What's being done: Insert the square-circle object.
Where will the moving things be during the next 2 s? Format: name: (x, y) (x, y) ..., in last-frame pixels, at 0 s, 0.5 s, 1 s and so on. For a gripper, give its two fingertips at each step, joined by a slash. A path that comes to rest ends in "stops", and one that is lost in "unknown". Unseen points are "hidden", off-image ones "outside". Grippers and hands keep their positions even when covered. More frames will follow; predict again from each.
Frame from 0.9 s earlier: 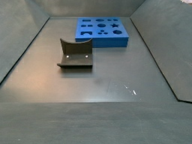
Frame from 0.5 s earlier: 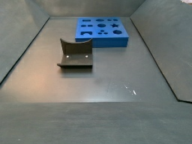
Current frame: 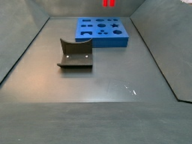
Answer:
red square-circle peg: (109, 1) (113, 5) (114, 8) (115, 11) (115, 14)
robot gripper: outside (107, 2)/(121, 2) (108, 6)/(121, 6) (108, 10)/(121, 10) (109, 13)/(121, 13)

